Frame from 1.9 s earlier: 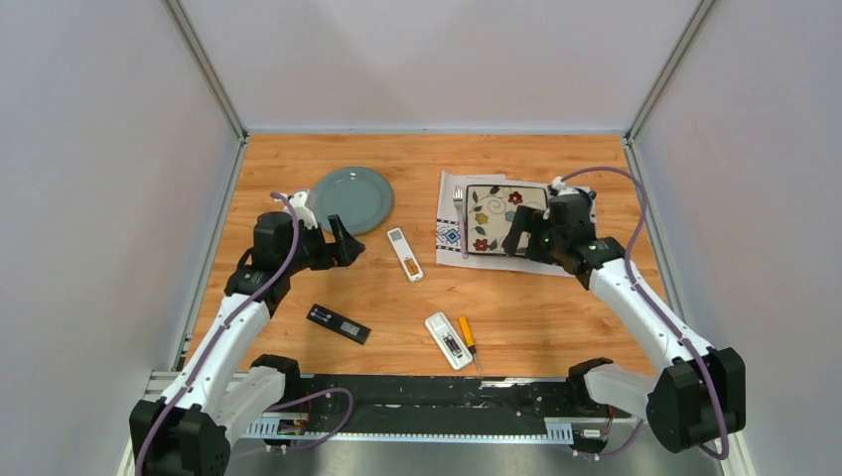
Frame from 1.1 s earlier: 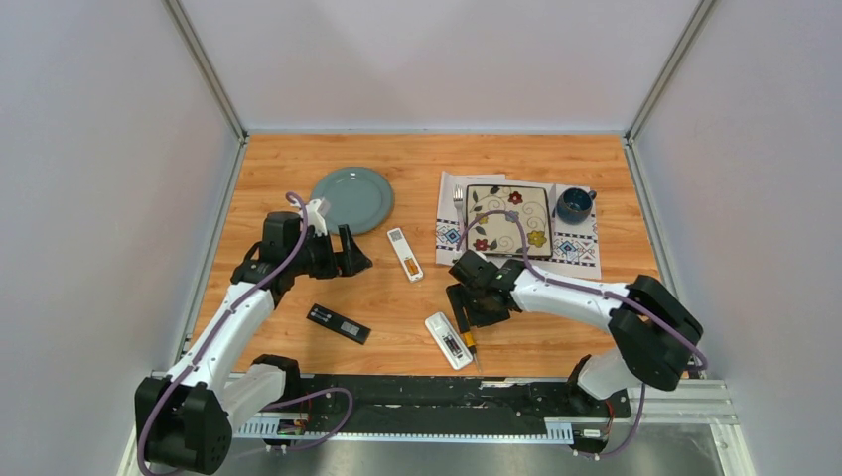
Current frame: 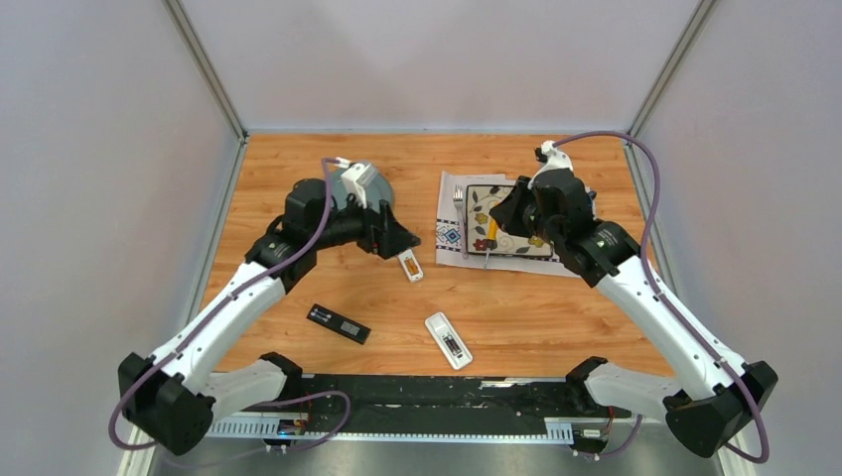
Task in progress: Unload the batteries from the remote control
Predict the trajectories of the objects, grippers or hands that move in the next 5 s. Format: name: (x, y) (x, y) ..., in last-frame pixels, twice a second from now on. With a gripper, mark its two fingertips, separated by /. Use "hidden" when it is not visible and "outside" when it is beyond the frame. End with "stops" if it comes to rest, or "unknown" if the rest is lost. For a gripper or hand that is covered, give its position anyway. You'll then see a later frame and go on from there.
orange-handled screwdriver: (492, 237) (492, 232) (480, 219) (434, 203) (430, 212) (434, 224) (435, 229) (439, 226) (443, 223) stops
robot's left gripper: (398, 228)/(420, 239) (484, 234)/(498, 246) (490, 241)/(492, 242) (431, 221)/(434, 223) (438, 234)/(439, 237) (444, 247)/(444, 251) (430, 232)/(437, 253) (443, 240)/(443, 240) stops
robot's right gripper: (495, 212)/(497, 213) (495, 211)/(497, 212) (494, 206)/(516, 213) (482, 200)/(512, 205) (444, 206)/(452, 195) (435, 204)/(436, 202) (438, 205)/(438, 204) (442, 202)/(443, 202) (444, 212)/(451, 202) (446, 213)/(448, 207) (450, 210)/(453, 206)

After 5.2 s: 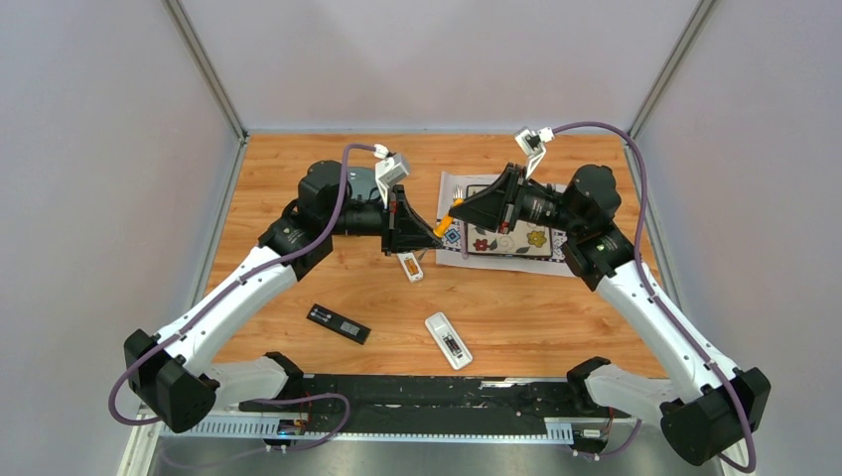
orange-handled screwdriver: (446, 222) (451, 236) (457, 250) (466, 260) (470, 263) (478, 265) (492, 263) (501, 262) (507, 263) (508, 267) (506, 270)
robot's left gripper: (442, 242)/(442, 242) (431, 230)/(438, 247) (375, 248)/(404, 257) (374, 265)/(405, 268) (392, 270)/(419, 273) (412, 287)/(435, 300) (433, 354)/(435, 356) (453, 365)/(453, 365) (483, 339)/(483, 339) (457, 278)/(474, 300) (411, 303)/(429, 329)
robot's right gripper: (451, 208)/(452, 207) (453, 206)/(454, 205) (466, 232)/(468, 232) (471, 243)/(473, 242) (471, 248)/(473, 248) (485, 249)/(487, 249) (497, 247)/(500, 247) (504, 247)/(506, 247) (514, 248)/(517, 249) (514, 250)/(517, 250) (509, 254)/(511, 254)

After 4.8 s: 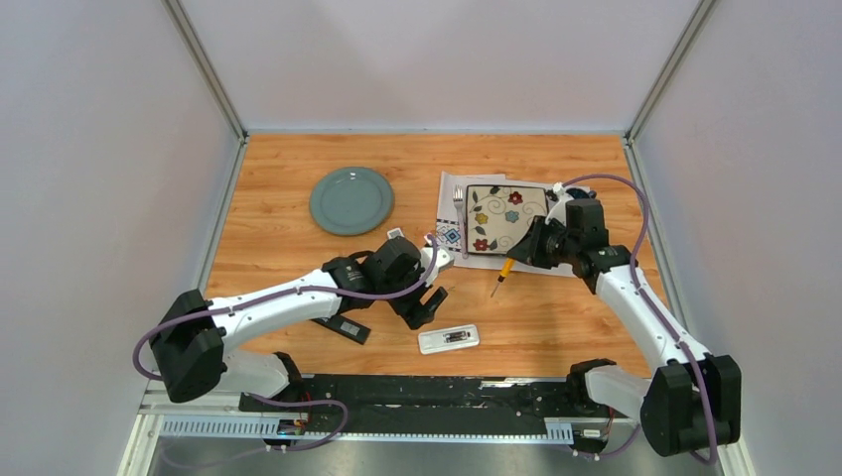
orange-handled screwdriver: (507, 270) (504, 272) (504, 273) (504, 274) (504, 274) (503, 273) (500, 272) (499, 272) (499, 272) (496, 275) (491, 276)
white remote with open battery compartment: (449, 339) (449, 339) (449, 339) (453, 332) (465, 313) stops
robot's left gripper: (414, 293)/(433, 318) (429, 325)/(443, 353) (427, 328)/(439, 354) (427, 332)/(437, 352) (444, 308)/(455, 326) (436, 311)/(449, 331) (426, 314)/(443, 338) (436, 319)/(447, 336) stops

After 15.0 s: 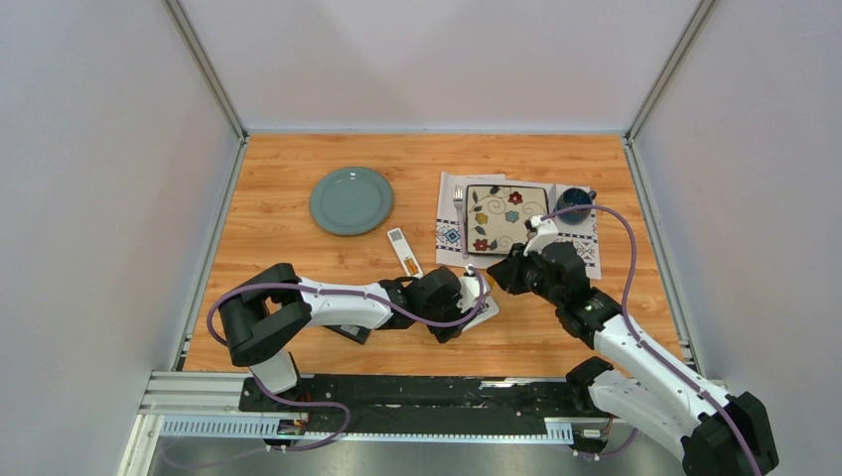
orange-handled screwdriver: (491, 283) (491, 285) (494, 285) (497, 285) (496, 288) (493, 287) (489, 288) (484, 291) (480, 293) stops
robot's left gripper: (450, 318)/(459, 334) (454, 318)/(464, 334) (454, 317)/(463, 333) (436, 309)/(450, 331) (433, 302)/(445, 318) (436, 298)/(448, 314) (436, 314)/(446, 326) (451, 331)/(455, 335) (460, 333)/(462, 335) stops

